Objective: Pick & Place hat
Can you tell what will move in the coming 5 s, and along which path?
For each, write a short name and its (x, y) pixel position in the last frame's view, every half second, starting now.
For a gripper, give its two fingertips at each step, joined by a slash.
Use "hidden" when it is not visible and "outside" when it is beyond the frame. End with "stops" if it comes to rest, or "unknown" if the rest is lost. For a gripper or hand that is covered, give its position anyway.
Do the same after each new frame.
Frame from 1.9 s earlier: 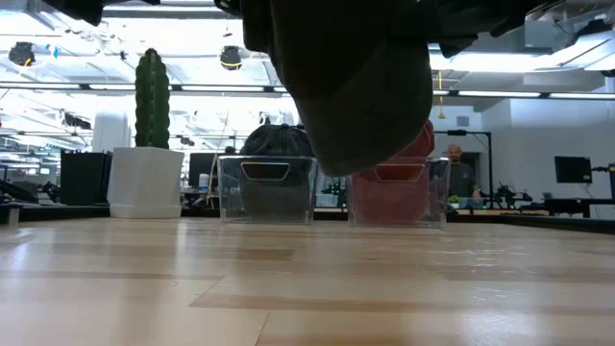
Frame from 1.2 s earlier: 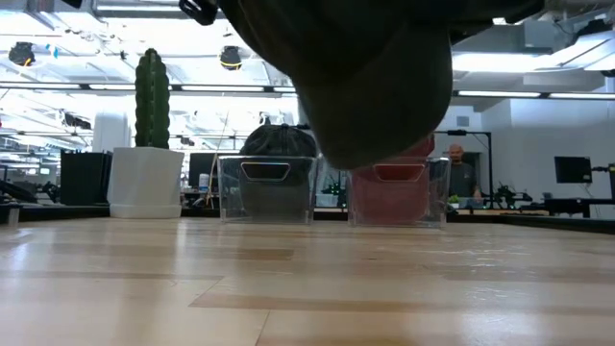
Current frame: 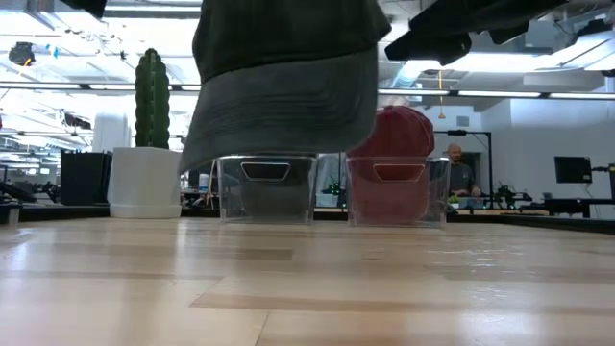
dark green baseball cap: (286, 60) (276, 44) (263, 55) (256, 76) (252, 93) (270, 124) (271, 140) (272, 150) stops
robot's left gripper: outside outside outside (243, 17)/(243, 17) (244, 33)/(244, 33) (263, 75)/(263, 75) (266, 88)/(266, 88) (263, 100)/(263, 100) (262, 105)/(262, 106) (252, 64)/(254, 62) (234, 49)/(231, 39)
robot's right gripper: (408, 36)/(386, 58) (410, 67)/(391, 82) (413, 71)/(392, 82) (386, 88)/(377, 96) (375, 94)/(372, 104) (385, 86)/(378, 99) (385, 86)/(378, 99) (385, 86)/(378, 99) (384, 86)/(378, 99) (392, 99)/(384, 109) (396, 24)/(374, 67)

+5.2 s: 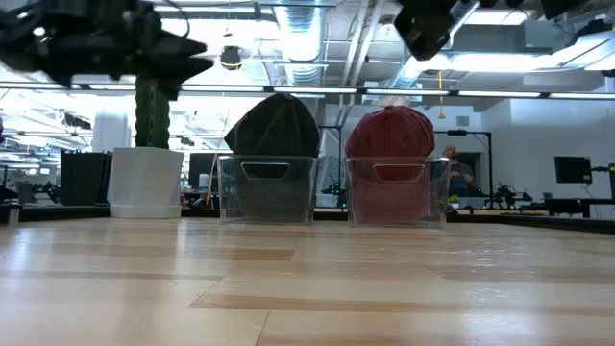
robot's left gripper: (216, 64)/(210, 52) (190, 86)/(182, 73) stops
robot's right gripper: outside outside outside (606, 22)/(536, 59) (599, 63)/(533, 97) (600, 70)/(538, 110) stops

